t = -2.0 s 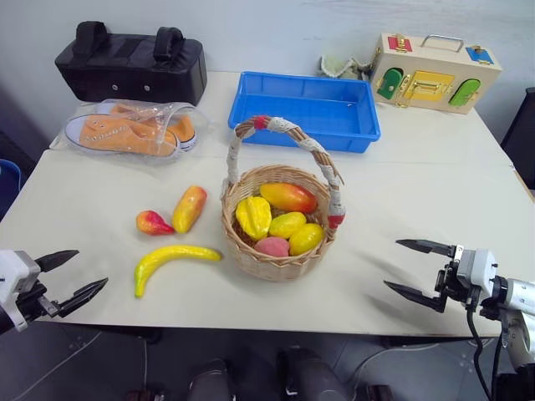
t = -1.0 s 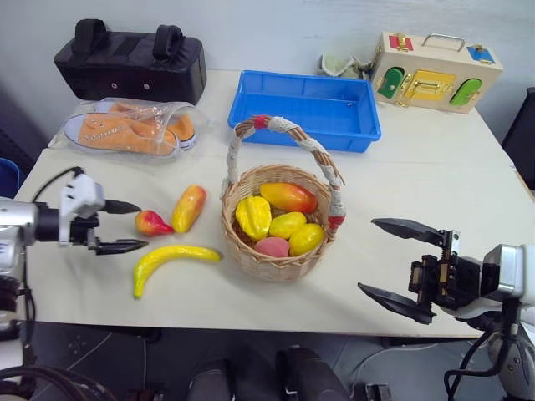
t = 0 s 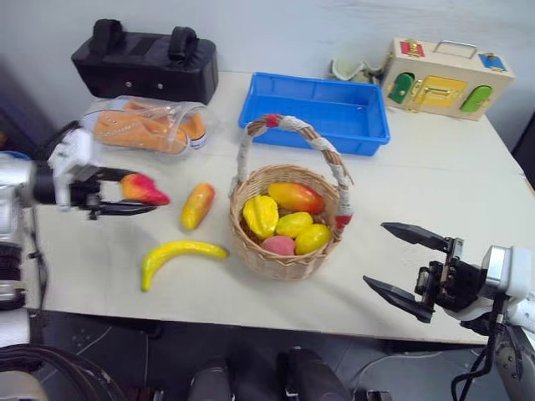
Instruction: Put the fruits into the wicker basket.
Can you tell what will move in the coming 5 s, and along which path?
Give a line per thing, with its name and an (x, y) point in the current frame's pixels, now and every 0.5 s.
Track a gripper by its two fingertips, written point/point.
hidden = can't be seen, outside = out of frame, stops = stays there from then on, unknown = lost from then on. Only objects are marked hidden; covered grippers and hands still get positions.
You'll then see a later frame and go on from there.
red pear-shaped fruit: (143, 190) (278, 199) (281, 205) (283, 207) stops
yellow banana: (172, 259) (172, 259) (172, 259) (172, 259) (172, 259) (171, 253) (238, 185) (277, 222) (285, 229) stops
left gripper: (144, 175)/(157, 207) (281, 183)/(289, 217) (157, 185)/(174, 222) (93, 216)/(110, 251) (160, 235)/(171, 267) (166, 240)/(174, 254) (237, 168)/(243, 189) (260, 171)/(263, 202) (132, 185)/(155, 212) (73, 203)/(106, 221) (160, 171)/(186, 187)
right gripper: (380, 224)/(363, 277) (385, 225)/(363, 274) (365, 213)/(348, 264) (350, 219)/(338, 271) (348, 220)/(336, 272) (362, 223)/(346, 272) (395, 224)/(372, 271) (397, 225)/(371, 271) (390, 211)/(366, 256) (380, 206)/(359, 254) (376, 208)/(357, 261)

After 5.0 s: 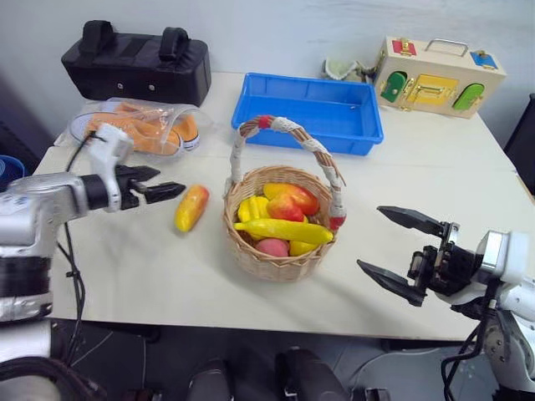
red pear-shaped fruit: (285, 208) (285, 208) (285, 208) (286, 209) (288, 209) (289, 209) (289, 209) (289, 209) (314, 201) (429, 193) (446, 180)
yellow banana: (285, 229) (285, 229) (285, 229) (285, 229) (286, 230) (286, 231) (286, 231) (286, 231) (315, 222) (419, 206) (446, 196)
yellow-orange mango: (191, 208) (196, 207) (171, 178) (261, 182) (267, 197) (261, 204) (261, 204) (261, 204) (286, 194) (401, 175) (429, 165)
wicker basket with fruit: (283, 211) (283, 211) (283, 211) (283, 211) (283, 211) (283, 211) (283, 211) (283, 211) (311, 199) (425, 185) (446, 179)
left gripper: (160, 171)/(186, 187) (197, 203)/(210, 214) (170, 170)/(181, 195) (255, 173)/(265, 201) (253, 171)/(259, 209) (220, 184)/(221, 231) (202, 203)/(201, 251) (194, 221)/(191, 272) (204, 209)/(203, 259) (217, 195)/(218, 241) (224, 193)/(223, 240)
right gripper: (376, 208)/(357, 261) (386, 204)/(368, 265) (390, 213)/(373, 270) (392, 215)/(372, 268) (391, 213)/(369, 263) (389, 210)/(365, 256) (360, 200)/(340, 245) (324, 191)/(308, 227) (350, 188)/(343, 205) (462, 182)/(456, 188) (495, 170)/(485, 175)

